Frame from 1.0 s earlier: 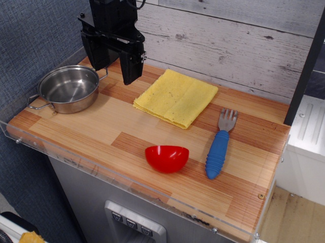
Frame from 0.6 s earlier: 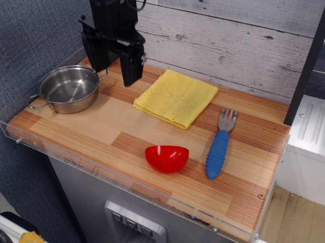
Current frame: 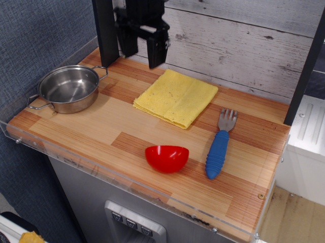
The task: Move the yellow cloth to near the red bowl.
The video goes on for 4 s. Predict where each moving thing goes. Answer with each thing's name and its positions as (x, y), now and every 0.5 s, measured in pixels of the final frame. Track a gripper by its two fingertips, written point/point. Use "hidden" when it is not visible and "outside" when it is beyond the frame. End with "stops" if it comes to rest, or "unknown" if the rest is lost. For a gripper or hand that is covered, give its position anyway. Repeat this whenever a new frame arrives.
yellow cloth: (176, 98) (176, 98) (176, 98) (174, 100) (162, 106) (151, 113) (141, 120) (132, 127) (123, 134)
black robot gripper: (128, 55)/(155, 67) (140, 73)/(165, 85) (148, 85)/(174, 99) (153, 97)/(179, 111) (142, 104)/(167, 118) (130, 110)/(155, 126) (120, 102)/(145, 117) (109, 90)/(135, 105) (99, 78)/(125, 93)

